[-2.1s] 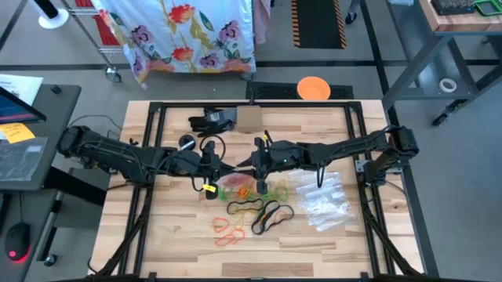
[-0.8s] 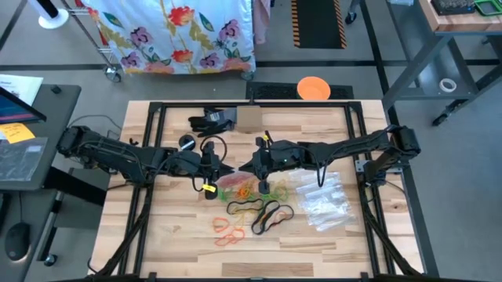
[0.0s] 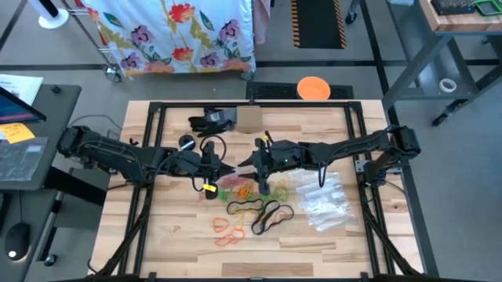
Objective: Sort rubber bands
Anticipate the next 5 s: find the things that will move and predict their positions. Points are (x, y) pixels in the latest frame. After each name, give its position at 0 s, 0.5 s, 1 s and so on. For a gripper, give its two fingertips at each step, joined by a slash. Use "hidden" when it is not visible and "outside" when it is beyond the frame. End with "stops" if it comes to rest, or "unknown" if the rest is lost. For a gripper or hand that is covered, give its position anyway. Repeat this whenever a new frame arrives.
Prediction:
robot's right gripper: (238, 175)/(238, 166) (238, 175)/(238, 165) (237, 171)/(237, 168) (236, 169)/(236, 168) (237, 172)/(236, 165) (237, 173)/(237, 166) (238, 170)/(238, 169) (238, 170)/(238, 170) (238, 170)/(238, 170) (238, 168)/(238, 168) (256, 158)/(256, 158)

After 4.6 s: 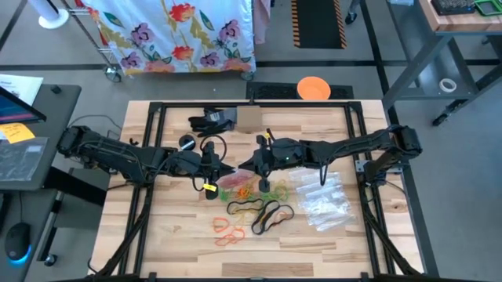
clear zip bag with red rubber bands: (234, 177) (237, 174) (237, 172) (236, 171) (240, 172) (241, 172) (242, 172) (243, 172) (245, 171) (248, 171) (250, 171)
robot's left gripper: (234, 170)/(234, 171) (236, 171)/(236, 171) (245, 164)/(245, 164) (252, 166)/(252, 167) (255, 166)/(255, 167) (256, 166)/(256, 166) (255, 166)/(255, 166) (253, 166)/(253, 167) (253, 166)/(253, 168) (256, 159)/(257, 166) (253, 158)/(255, 164)
robot's right gripper: (239, 167)/(239, 167) (261, 154)/(261, 154) (257, 164)/(257, 164) (258, 170)/(257, 163) (258, 171)/(257, 163) (257, 166)/(257, 165) stops

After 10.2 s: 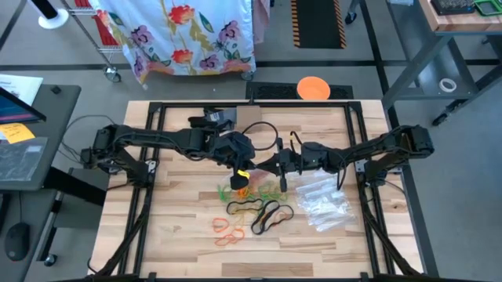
clear zip bag with red rubber bands: (246, 174) (244, 174) (243, 174) (241, 173) (241, 173) (242, 173) (243, 173) (246, 172) (254, 170) (263, 167) (269, 163)
robot's right gripper: (256, 167)/(256, 167) (256, 165)/(256, 165) (256, 164)/(256, 164) (255, 171)/(254, 163) (255, 171)/(254, 162) (254, 169)/(254, 164) (254, 165)/(254, 165) (255, 163)/(255, 163) (258, 162)/(258, 162) (267, 153)/(267, 153) (279, 144)/(279, 144)

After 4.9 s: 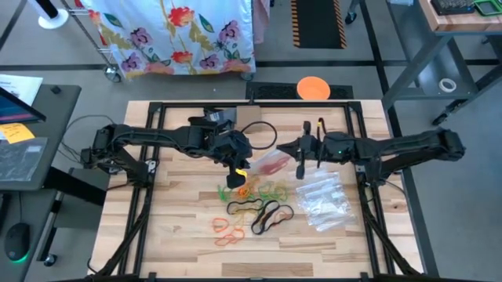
clear zip bag with red rubber bands: (269, 163) (267, 164) (260, 167) (249, 171) (246, 174) (248, 172) (249, 171) (246, 172) (228, 174) (209, 176) (186, 191)
robot's left gripper: (247, 168)/(247, 168) (247, 168)/(247, 168) (245, 169)/(245, 169) (235, 173)/(235, 173) (231, 174)/(231, 174) (233, 170)/(233, 171) (247, 159)/(247, 168) (247, 161)/(248, 169) (245, 165)/(245, 165) (212, 166)/(212, 166) (179, 196)/(179, 196)
robot's right gripper: (277, 145)/(277, 145) (279, 145)/(279, 145) (276, 147)/(277, 138) (253, 162)/(252, 153) (254, 165)/(253, 159) (255, 163)/(255, 163) (254, 164)/(254, 164) (254, 165)/(254, 165) (257, 164)/(256, 158) (278, 154)/(278, 148) (282, 173)/(282, 167)

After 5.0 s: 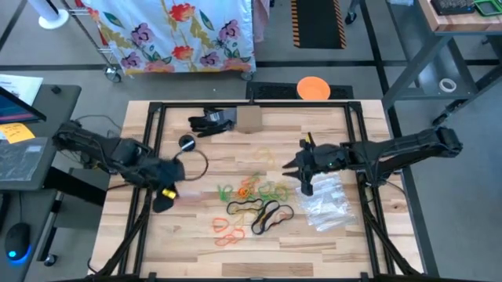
clear zip bag with red rubber bands: (186, 191) (187, 195) (193, 177) (194, 174) stops
empty clear zip bag: (311, 183) (311, 183) (311, 183) (311, 183) (311, 183) (311, 183) (311, 183) (311, 183) (304, 188) (287, 191) (269, 193)
robot's left gripper: (179, 196)/(179, 196) (184, 184)/(184, 184) (186, 165)/(186, 165) (184, 160)/(185, 163) (191, 146)/(193, 151) (222, 173)/(223, 178) (240, 174)/(240, 179) (240, 168)/(241, 173) (241, 166)/(241, 171) (243, 154)/(243, 159) (247, 155)/(247, 157)
robot's right gripper: (282, 173)/(282, 167) (280, 176)/(279, 171) (280, 172)/(280, 166) (281, 172)/(280, 167) (279, 167)/(279, 161) (299, 182)/(301, 177) (308, 169)/(310, 164) (308, 172)/(308, 167) (298, 173)/(298, 172) (276, 157)/(276, 156) (254, 171)/(254, 171)

